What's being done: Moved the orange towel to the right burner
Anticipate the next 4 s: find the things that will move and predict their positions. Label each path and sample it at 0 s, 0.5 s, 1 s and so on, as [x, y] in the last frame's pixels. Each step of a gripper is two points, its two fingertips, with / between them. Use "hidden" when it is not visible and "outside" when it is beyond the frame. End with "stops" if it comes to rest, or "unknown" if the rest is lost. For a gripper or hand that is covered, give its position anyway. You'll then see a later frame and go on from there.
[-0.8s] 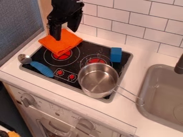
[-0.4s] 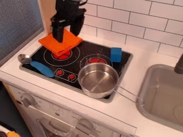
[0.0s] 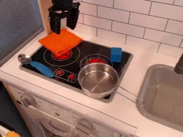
orange towel: [61, 42] [61, 42] [61, 41] [60, 43] [61, 47] [67, 53] [78, 57] [87, 59] [90, 59]
black robot gripper: [57, 34]/[72, 29] [57, 39]/[71, 34] [57, 43]/[70, 38] [57, 47]/[69, 42] [58, 52]/[70, 46] [64, 58]/[76, 51] [75, 63]/[88, 56] [84, 65]/[97, 60] [86, 65]/[100, 61]

